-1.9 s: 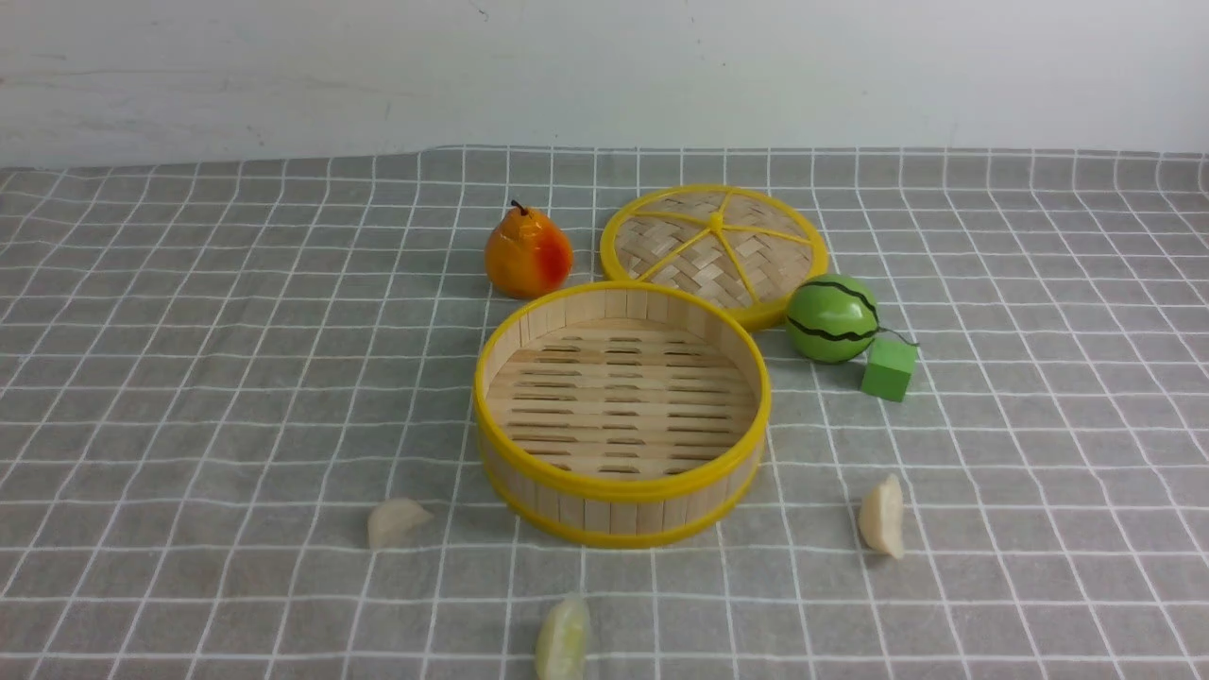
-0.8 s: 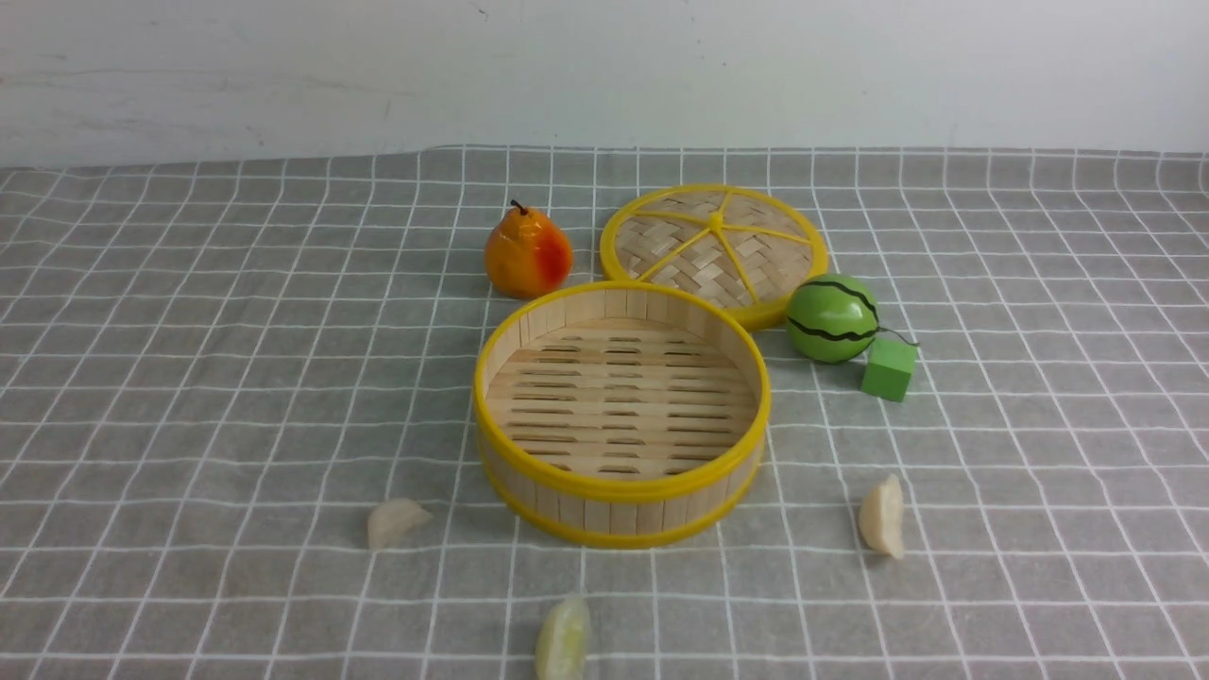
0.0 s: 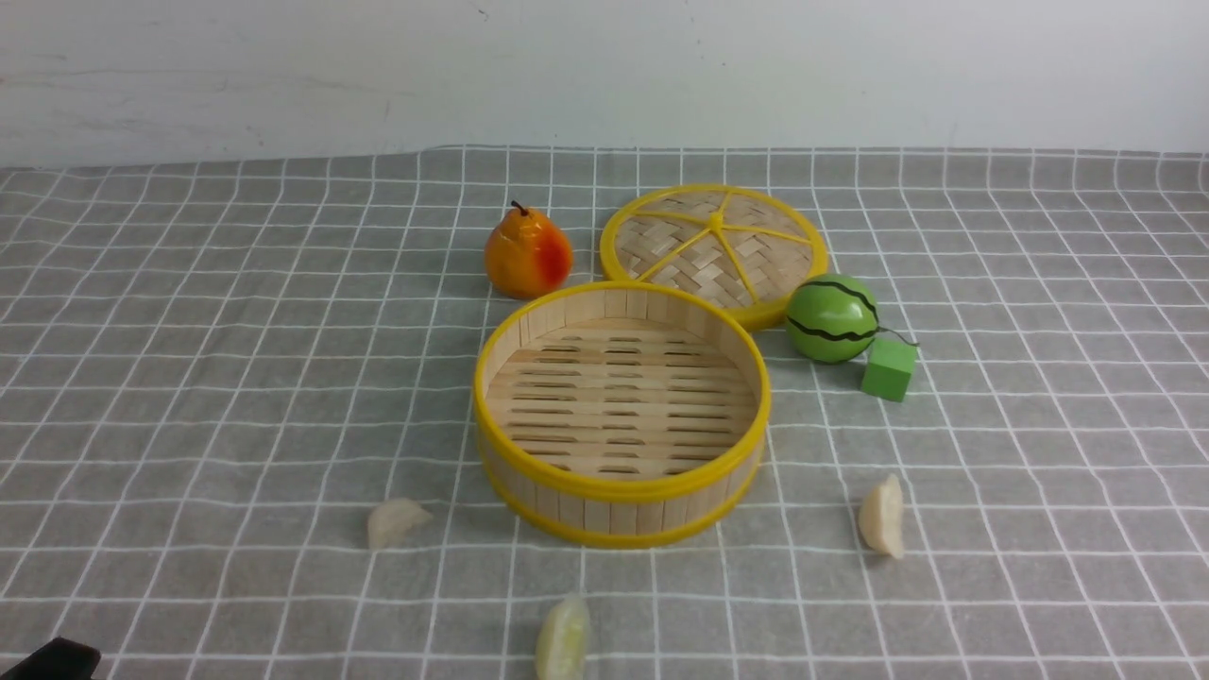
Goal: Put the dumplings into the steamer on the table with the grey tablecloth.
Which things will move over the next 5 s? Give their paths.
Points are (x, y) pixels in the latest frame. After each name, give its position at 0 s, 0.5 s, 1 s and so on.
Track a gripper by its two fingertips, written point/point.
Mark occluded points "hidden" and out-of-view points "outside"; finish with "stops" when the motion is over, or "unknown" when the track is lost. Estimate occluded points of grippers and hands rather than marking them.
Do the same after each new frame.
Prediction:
small beige dumpling: (397, 521) (397, 521) (397, 521) (397, 521) (397, 521) (397, 521) (376, 514) (587, 327) (640, 375) (663, 399) (665, 397)
robot's left gripper: outside/(74, 663) (80, 646)/(70, 619) outside (271, 443)/(274, 444) (354, 475)/(416, 510) (392, 500)/(436, 532) (379, 500)/(404, 516) (574, 298)/(606, 308) (666, 351)/(694, 357) (641, 370)/(697, 383) (523, 268)/(597, 286)

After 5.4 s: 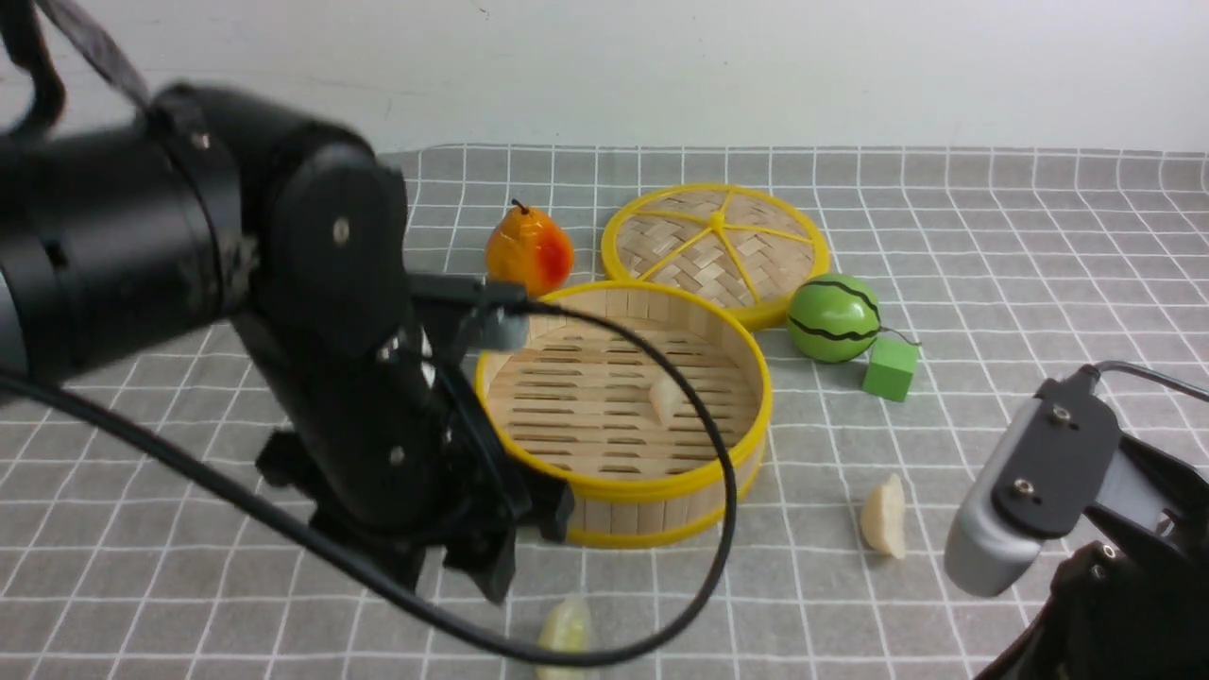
pale green dumpling: (563, 640) (556, 647) (549, 654) (546, 608) (550, 427) (554, 390) stops
cream white dumpling: (882, 516) (882, 516) (882, 516) (882, 516) (882, 516) (882, 516) (882, 516) (882, 516) (882, 519) (883, 495) (788, 435)
robot's left gripper: (417, 544)/(496, 563) (530, 604)/(599, 634) (547, 637)/(608, 663) (532, 628)/(572, 645) (538, 333)/(579, 341) (551, 399)/(586, 406) (528, 295)/(596, 306) (404, 102)/(420, 104) (151, 410)/(151, 410) (24, 526)/(24, 527) (23, 532)/(24, 532)
robot's right gripper: outside outside outside outside outside (981, 674)/(999, 652) (1052, 474)/(1083, 467) (875, 470)/(918, 456) (843, 538)/(918, 519) (852, 533)/(889, 526) (727, 398)/(764, 385)

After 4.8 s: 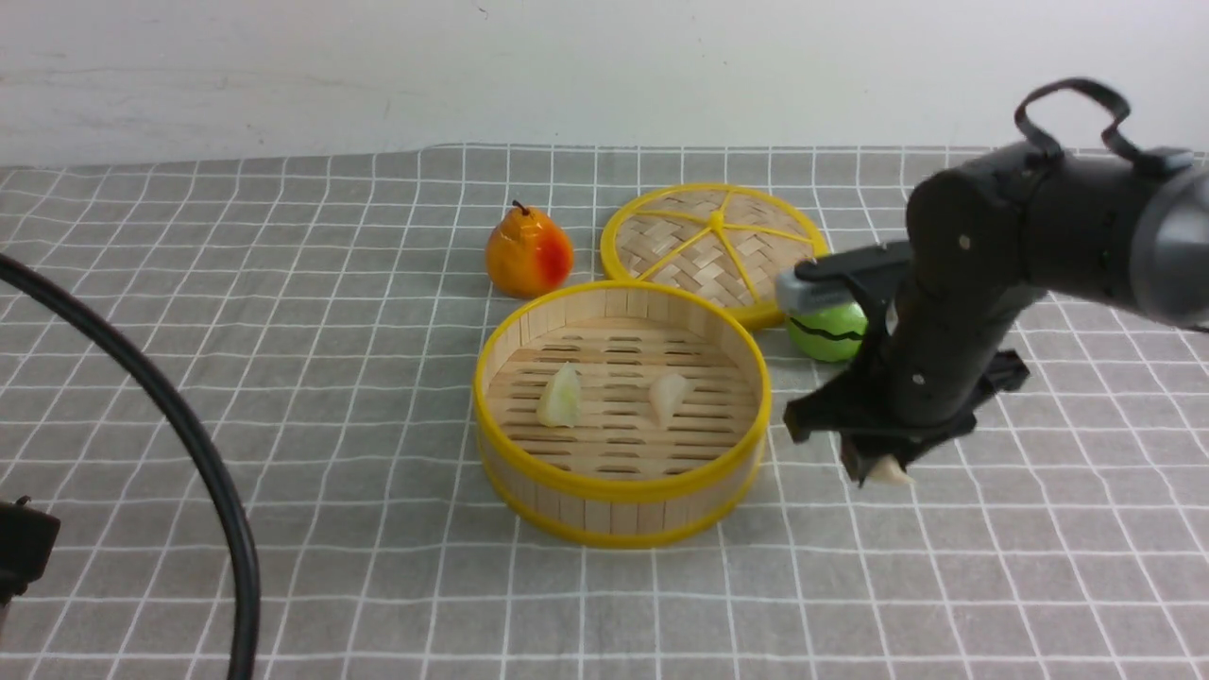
cream white dumpling: (884, 455) (644, 404) (619, 420) stops
robot's left gripper: (23, 532)/(23, 532) (27, 554)/(28, 554) outside outside outside stops
robot's right gripper: (848, 471)/(886, 461) (616, 413)/(651, 401) (590, 439)/(645, 419) (665, 328)/(710, 306) (886, 284)/(891, 282) (1204, 341)/(1207, 339) outside outside outside stops

